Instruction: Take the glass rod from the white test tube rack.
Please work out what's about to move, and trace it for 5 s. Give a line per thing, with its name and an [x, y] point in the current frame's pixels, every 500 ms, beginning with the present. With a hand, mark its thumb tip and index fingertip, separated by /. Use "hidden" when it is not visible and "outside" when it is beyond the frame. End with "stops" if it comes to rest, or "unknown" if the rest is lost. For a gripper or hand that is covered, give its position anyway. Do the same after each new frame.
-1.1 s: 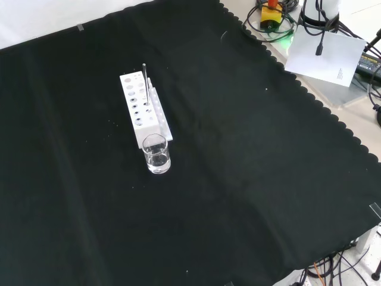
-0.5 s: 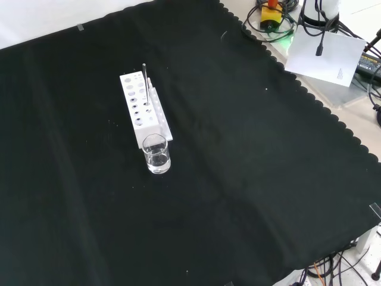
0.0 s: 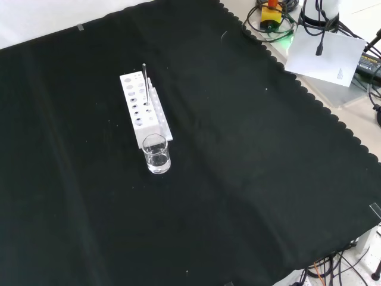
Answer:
white robot hand: outside outside outside outside [162, 21]/[107, 9] [160, 33]/[107, 25] [158, 43]/[107, 38] [156, 53]/[107, 51] [156, 61]/[113, 62] [156, 68]/[121, 73] [155, 73]/[126, 79]

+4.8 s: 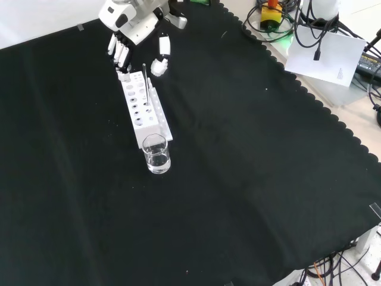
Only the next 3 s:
glass rod: [146, 94] [146, 94] [146, 94] [146, 93] [146, 87] [146, 77] [146, 66]
white robot hand: [156, 73]/[125, 79] [153, 74]/[129, 79] [149, 75]/[137, 77] [148, 75]/[140, 77] [150, 68]/[142, 71] [151, 56]/[143, 59] [152, 44]/[144, 45]

